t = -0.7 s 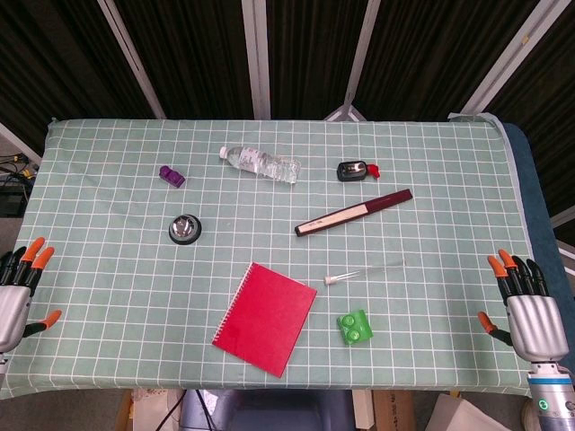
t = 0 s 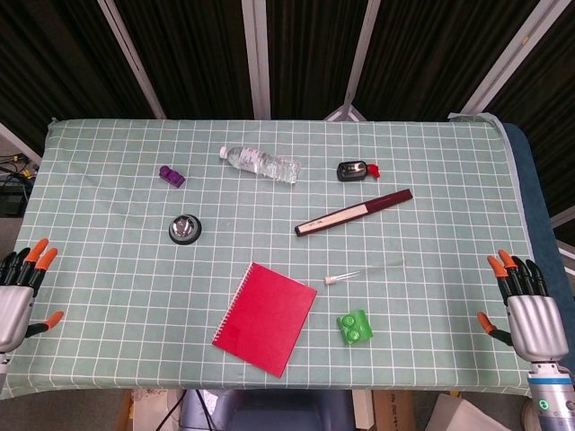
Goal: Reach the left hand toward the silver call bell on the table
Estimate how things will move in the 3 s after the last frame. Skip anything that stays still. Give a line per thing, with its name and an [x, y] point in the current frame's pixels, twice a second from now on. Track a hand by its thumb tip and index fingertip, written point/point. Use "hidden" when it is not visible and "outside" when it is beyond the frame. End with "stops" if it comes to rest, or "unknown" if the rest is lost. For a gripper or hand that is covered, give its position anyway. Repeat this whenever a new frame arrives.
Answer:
left robot hand: [62, 312]/[56, 250] [74, 280]/[84, 237] [121, 257]/[136, 219] [151, 249]/[166, 214] [166, 249]/[181, 217] [163, 249]/[176, 222] [152, 259]/[157, 200]

